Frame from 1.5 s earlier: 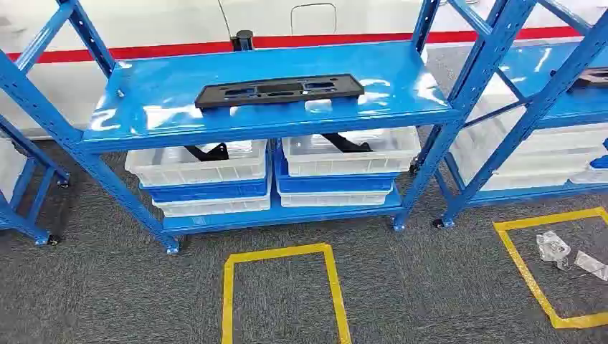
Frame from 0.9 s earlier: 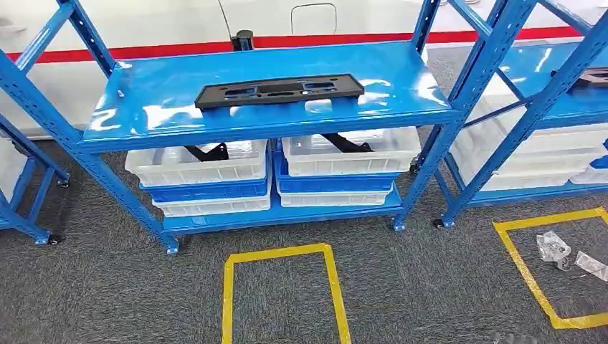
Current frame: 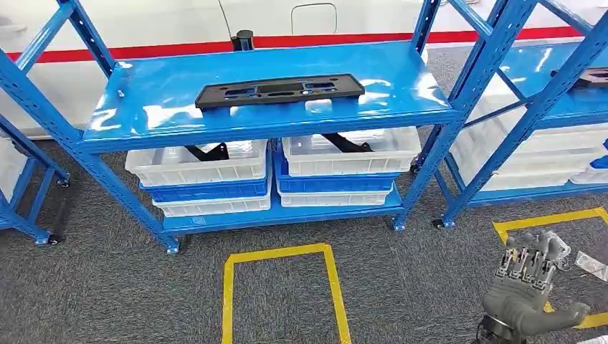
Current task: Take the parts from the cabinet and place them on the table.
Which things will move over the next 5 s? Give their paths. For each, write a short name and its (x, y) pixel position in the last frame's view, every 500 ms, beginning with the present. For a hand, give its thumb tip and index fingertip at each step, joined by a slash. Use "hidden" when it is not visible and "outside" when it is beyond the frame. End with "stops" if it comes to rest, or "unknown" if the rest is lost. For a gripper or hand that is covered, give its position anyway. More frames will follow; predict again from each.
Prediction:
black license plate holder: (279, 91) (281, 92) (283, 92) (285, 92) (269, 113) (270, 134) (278, 166) (282, 198) (280, 207) (278, 216) (276, 221)
right robot hand: (585, 307)/(551, 238) (518, 307)/(497, 228) (452, 306)/(443, 219) (385, 306)/(389, 209) (383, 303)/(387, 205) (380, 303)/(383, 205) (380, 298)/(389, 201) (382, 289)/(398, 196) (375, 276)/(388, 201) (369, 263)/(378, 205) (373, 251)/(378, 204)

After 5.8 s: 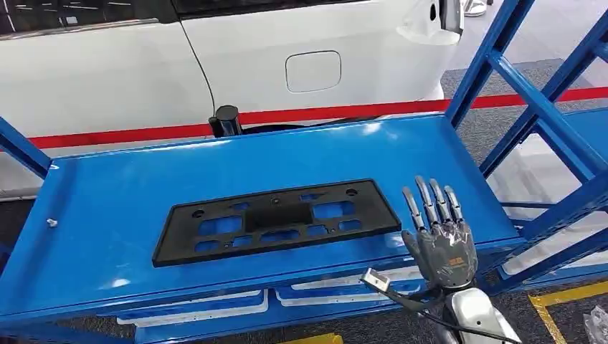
black license plate holder: (276, 221) (259, 219) (256, 219) (255, 217) (255, 215) (252, 210) (250, 206) stops
right robot hand: (404, 232)/(405, 188) (362, 235)/(351, 191) (327, 247)/(322, 196) (331, 235)/(332, 198) (343, 218)/(348, 200) (340, 220)/(343, 187) (333, 227)/(334, 174) (331, 228)/(330, 175) (327, 224)/(325, 172) (322, 221)/(318, 170) (315, 216)/(311, 164)

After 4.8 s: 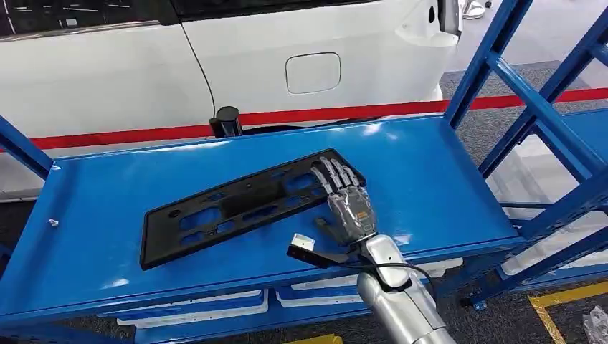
black license plate holder: (250, 206) (250, 206) (250, 206) (252, 206) (251, 200) (253, 173) (407, 134) (516, 145) (529, 188) (534, 195) (536, 201)
right robot hand: (317, 220)/(313, 168) (313, 208)/(309, 158) (317, 205)/(312, 155) (321, 195)/(314, 168) (323, 193)/(318, 171) (344, 190)/(337, 164) (381, 172)/(382, 140) (417, 167)/(421, 141) (450, 176)/(448, 165) (458, 178)/(455, 170) (463, 183)/(459, 175)

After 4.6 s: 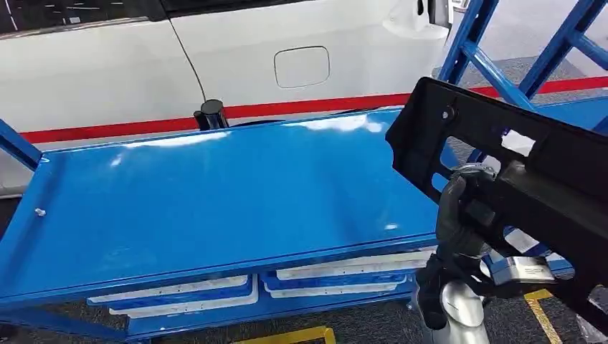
black license plate holder: (535, 195) (536, 202) (537, 210) (537, 214) (537, 219) (537, 220) (536, 219) (534, 216) (531, 213) stops
right robot hand: (459, 178)/(455, 170) (464, 184)/(460, 177) (468, 190)/(465, 183) (471, 196)/(466, 189) (474, 203)/(467, 194) (474, 206)/(468, 197) (473, 206)/(468, 197) (469, 204)/(464, 195) (465, 202)/(459, 192) stops

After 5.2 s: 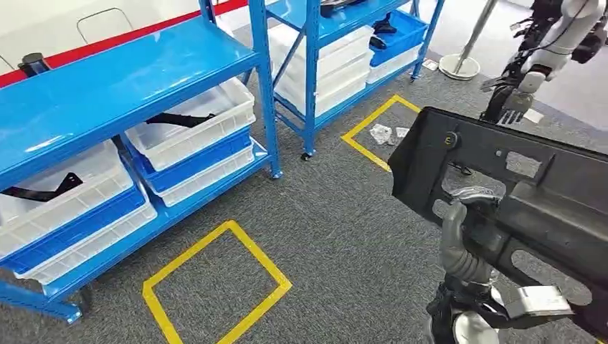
black license plate holder: (530, 206) (524, 197) (511, 197) (536, 228) (541, 247) (529, 255) (524, 225) (532, 219) (541, 225) (544, 230) (545, 232)
right robot hand: (458, 203)/(452, 193) (457, 194)/(447, 182) (439, 190)/(429, 182) (471, 216)/(465, 206) (477, 235)/(467, 223) (465, 244)/(456, 232) (460, 213)/(449, 202) (469, 206)/(459, 195) (482, 214)/(471, 202) (487, 220)/(475, 208) (487, 223)/(474, 209)

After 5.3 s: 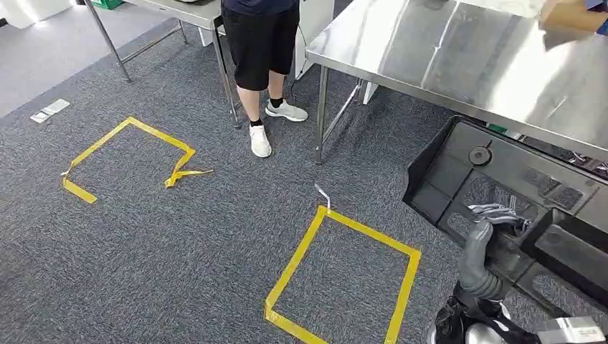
black license plate holder: (542, 229) (544, 229) (545, 230) (544, 227) (541, 223) (538, 219) (534, 218) (530, 219) (528, 220) (529, 224) (530, 227)
right robot hand: (485, 221)/(470, 207) (486, 222)/(473, 209) (488, 222)/(475, 210) (486, 221)/(474, 209) (482, 218)/(472, 206) (478, 215)/(469, 203) (473, 214)/(464, 201) (468, 214)/(458, 201) (468, 217)/(456, 202) (469, 221)/(458, 205) (469, 223)/(459, 208)

